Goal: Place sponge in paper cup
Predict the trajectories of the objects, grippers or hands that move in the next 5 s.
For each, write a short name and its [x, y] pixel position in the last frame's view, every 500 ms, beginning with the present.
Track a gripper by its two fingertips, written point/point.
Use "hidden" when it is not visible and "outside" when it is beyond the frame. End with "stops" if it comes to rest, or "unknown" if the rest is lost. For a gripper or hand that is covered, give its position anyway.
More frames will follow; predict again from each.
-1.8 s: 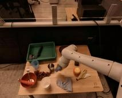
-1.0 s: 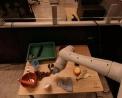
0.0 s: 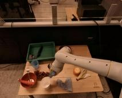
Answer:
blue sponge: [52, 74] [51, 75] [51, 76] [49, 77] [48, 78] [47, 79] [46, 80] [46, 80] [47, 81] [47, 81] [48, 80]
robot's right gripper: [53, 75]/[52, 74] [52, 75]/[51, 75] [51, 76]/[50, 76] [50, 77]/[48, 76] [49, 78]/[47, 78] [47, 80]/[46, 80] [47, 81]/[45, 80] [47, 81]/[45, 81] [49, 82]/[45, 81] [49, 82]/[45, 81] [50, 82]/[45, 81]

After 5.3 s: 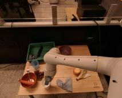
blue sponge: [48, 80] [48, 80] [49, 80] [49, 80] [49, 80] [50, 80] [49, 81] [47, 81] [46, 81] [45, 81] [46, 82]
robot's right gripper: [50, 82]/[46, 81] [51, 82]/[46, 81] [51, 81]/[47, 81] [50, 81]/[47, 81] [51, 81]/[48, 81] [51, 81]/[48, 81] [52, 81]/[46, 81] [54, 82]/[39, 81] [54, 81]/[38, 80] [54, 80]/[39, 79] [54, 80]/[39, 79]

